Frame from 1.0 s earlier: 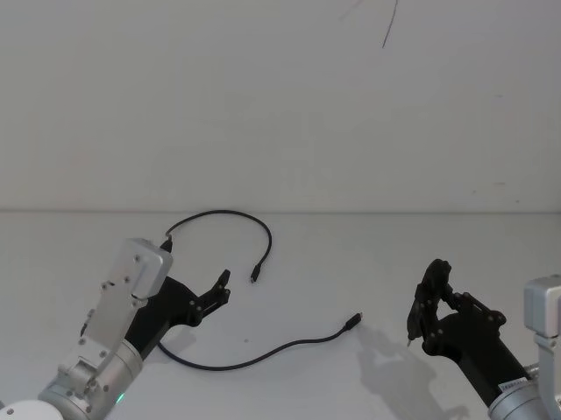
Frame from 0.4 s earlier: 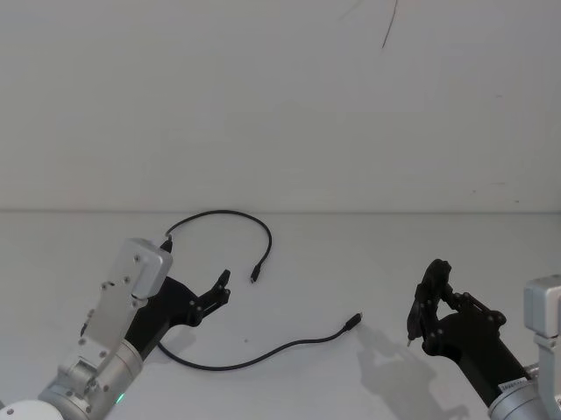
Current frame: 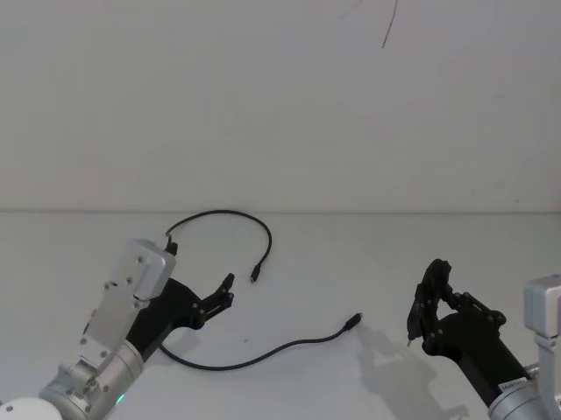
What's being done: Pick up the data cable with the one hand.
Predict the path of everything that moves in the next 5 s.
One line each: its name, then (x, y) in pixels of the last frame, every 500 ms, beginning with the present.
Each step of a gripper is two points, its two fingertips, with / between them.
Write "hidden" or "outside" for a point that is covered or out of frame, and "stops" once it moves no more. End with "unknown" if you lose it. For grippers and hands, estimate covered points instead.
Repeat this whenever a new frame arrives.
robot's left gripper: (179, 244)/(233, 276) (210, 261)/(256, 300) (244, 285)/(281, 330) (262, 296)/(295, 340) (275, 304)/(307, 344) (284, 309)/(315, 350) (289, 318)/(318, 360) (295, 328)/(316, 358) (301, 339)/(307, 349) (301, 338)/(303, 341) (285, 331)/(287, 334)

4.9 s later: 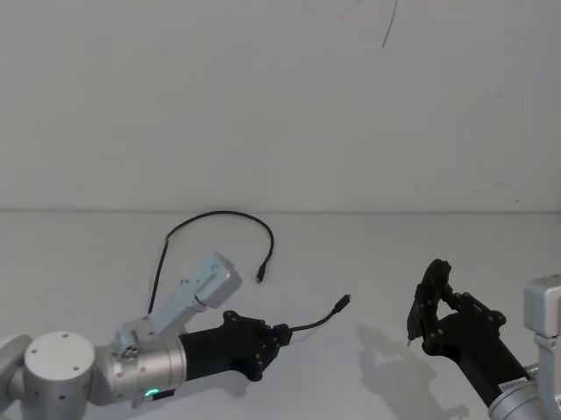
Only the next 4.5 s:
black data cable: (233, 286) (228, 297) (231, 304) (233, 305) stops
black voltage tester pen: (427, 298) (427, 298) (427, 298) (423, 292) (420, 285) (413, 279) (403, 275) (400, 274) (394, 279) (394, 278)
robot's left gripper: (290, 330)/(292, 333) (274, 341)/(276, 344) (279, 352)/(281, 356) (281, 356)/(283, 360) stops
robot's right gripper: (423, 291)/(439, 287) (423, 291)/(439, 287) (423, 291)/(439, 287) (422, 284)/(438, 280) (426, 272)/(442, 270) (411, 270)/(426, 268) (401, 265)/(417, 264) (398, 265)/(413, 263) (393, 270)/(408, 268) (392, 269)/(407, 267)

